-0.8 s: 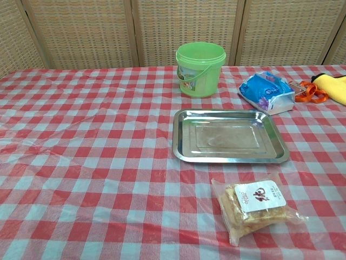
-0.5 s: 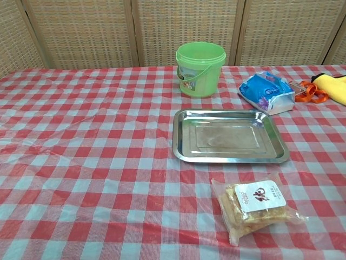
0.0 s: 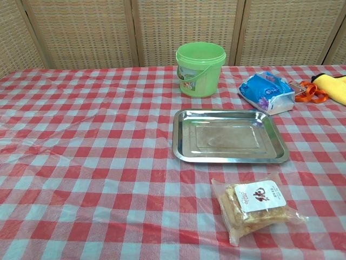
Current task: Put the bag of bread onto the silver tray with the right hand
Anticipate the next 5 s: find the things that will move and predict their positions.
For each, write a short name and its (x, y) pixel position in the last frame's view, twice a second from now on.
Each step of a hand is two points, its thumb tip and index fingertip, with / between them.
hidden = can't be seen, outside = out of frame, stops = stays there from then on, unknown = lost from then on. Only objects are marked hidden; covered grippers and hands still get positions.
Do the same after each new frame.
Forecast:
clear bag of bread: (255, 207) (255, 207) (255, 207) (255, 207) (255, 207) (255, 207) (255, 207) (265, 216) (271, 198) (256, 148) (229, 110)
right robot hand: outside outside outside outside (345, 171)/(298, 107) (302, 215)/(251, 143) (279, 237)/(229, 167) (275, 241)/(239, 188) (273, 220)/(246, 175) (257, 168)/(234, 127) (228, 126)/(209, 90)

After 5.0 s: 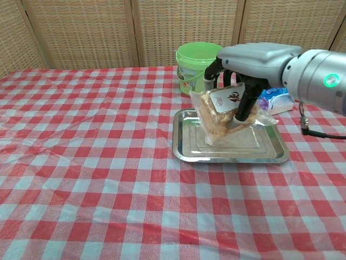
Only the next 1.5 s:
clear bag of bread: (229, 110) (228, 107) (220, 136) (220, 136)
right robot hand: (228, 126)/(209, 90) (225, 119)/(211, 89) (237, 129)/(211, 82) (263, 120)/(237, 65)

